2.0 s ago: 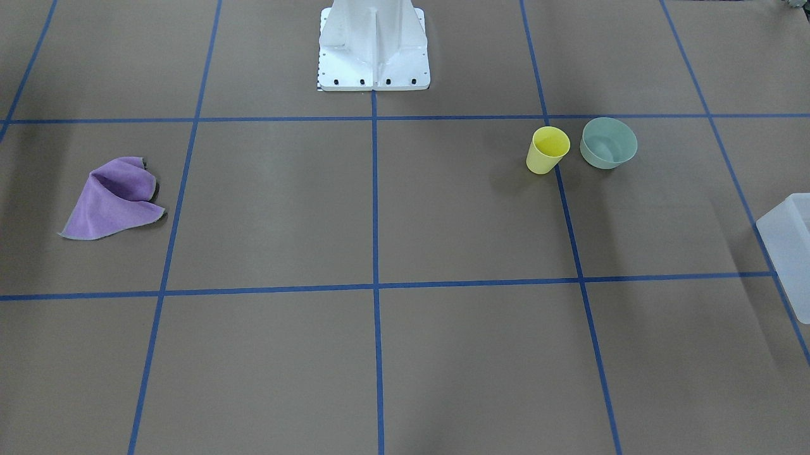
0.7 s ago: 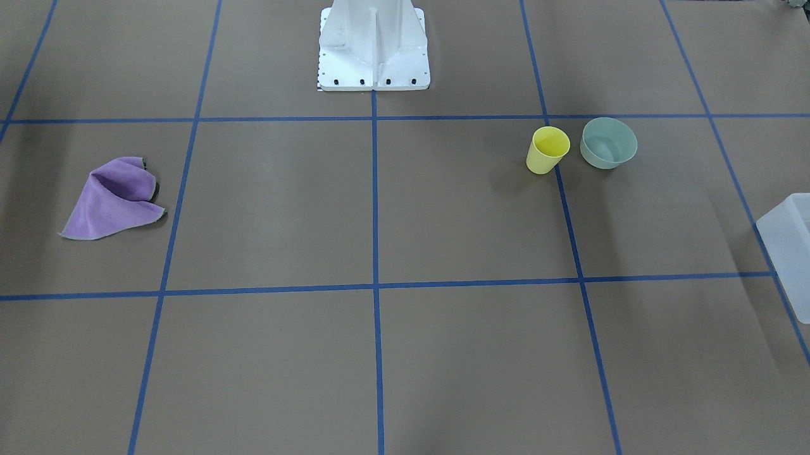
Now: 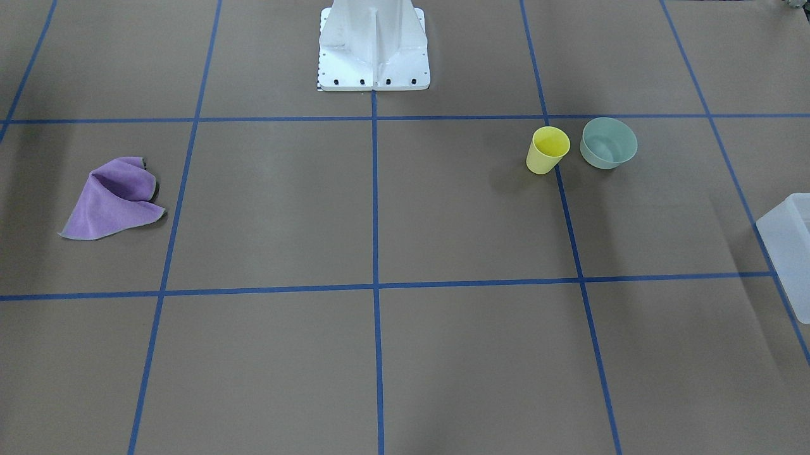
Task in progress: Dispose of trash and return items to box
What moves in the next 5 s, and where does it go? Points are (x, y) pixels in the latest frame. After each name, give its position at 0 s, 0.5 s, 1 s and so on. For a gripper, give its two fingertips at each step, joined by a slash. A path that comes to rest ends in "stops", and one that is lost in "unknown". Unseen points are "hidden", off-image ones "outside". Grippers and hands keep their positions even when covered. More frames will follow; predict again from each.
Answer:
pale green bowl: (609, 143) (609, 143) (609, 143) (609, 143) (609, 143) (609, 143) (609, 143) (612, 138) (614, 134) (637, 134) (712, 150)
robot's left gripper: outside outside outside outside outside/(779, 179) (732, 160)/(698, 162) (668, 154)/(636, 157) (646, 145)/(615, 147) (626, 145)/(622, 145) (646, 129)/(646, 129) (706, 140)/(706, 140)

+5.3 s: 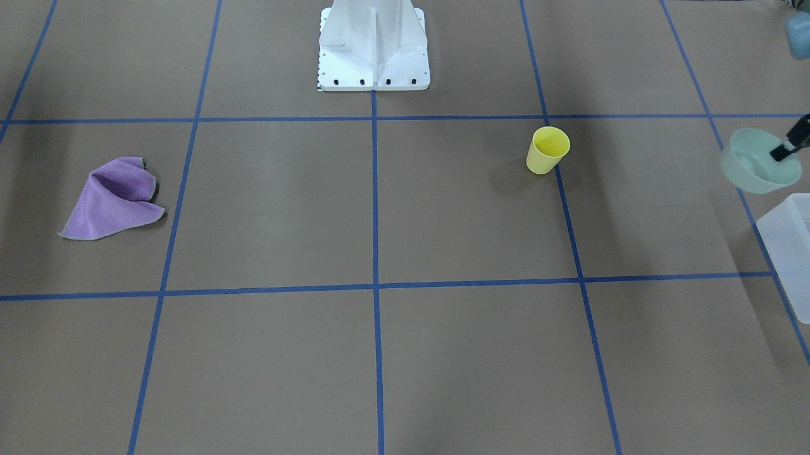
robot's left gripper: (773, 160)/(772, 160) outside outside outside outside outside outside outside outside outside outside
robot's right gripper: outside outside outside outside outside outside outside outside outside (69, 191)/(24, 203) (120, 205)/(80, 217)

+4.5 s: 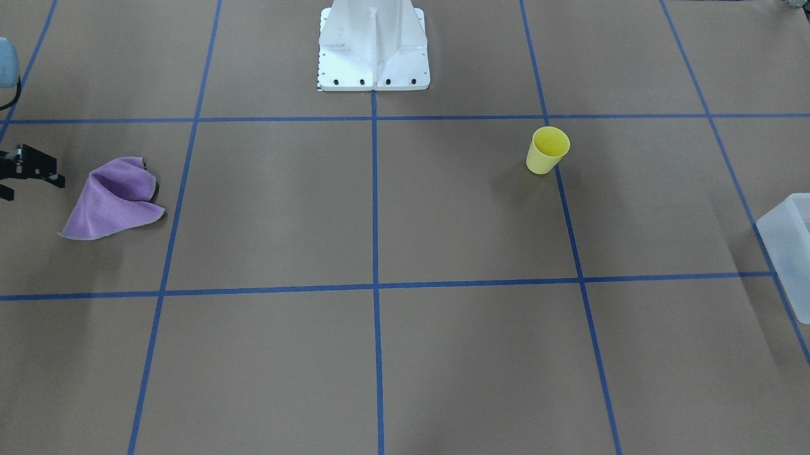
purple cloth: (114, 201) (124, 200) (134, 199) (144, 196) (154, 193) (148, 190) (111, 190) (76, 192) (52, 192) (36, 189) (19, 187)
robot's left gripper: outside outside outside outside/(800, 199) (783, 183)/(750, 199) (678, 172)/(641, 187) (634, 155)/(597, 164) (602, 145)/(566, 153) (586, 138)/(551, 146) (577, 133)/(545, 141) (558, 140)/(551, 141)
robot's right gripper: (69, 191)/(24, 203) (120, 205)/(80, 217) (145, 197)/(108, 206) (153, 193)/(138, 196) (156, 192)/(155, 193) (143, 191)/(142, 191) (102, 190)/(101, 190) (63, 193)/(61, 193) (43, 195)/(41, 194) (28, 194)/(27, 193) (5, 189)/(3, 189)

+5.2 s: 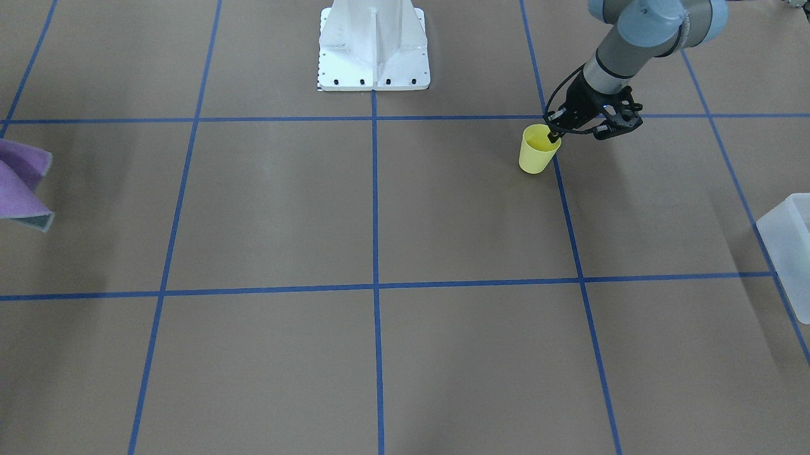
yellow cup: (539, 148) (538, 135) (581, 137) (616, 140) hidden hidden hidden hidden hidden hidden hidden
robot's left gripper: (551, 142)/(550, 142) (549, 129)/(548, 129) (574, 126)/(573, 126) (646, 135)/(645, 136) (721, 154)/(720, 154) outside outside outside outside outside outside

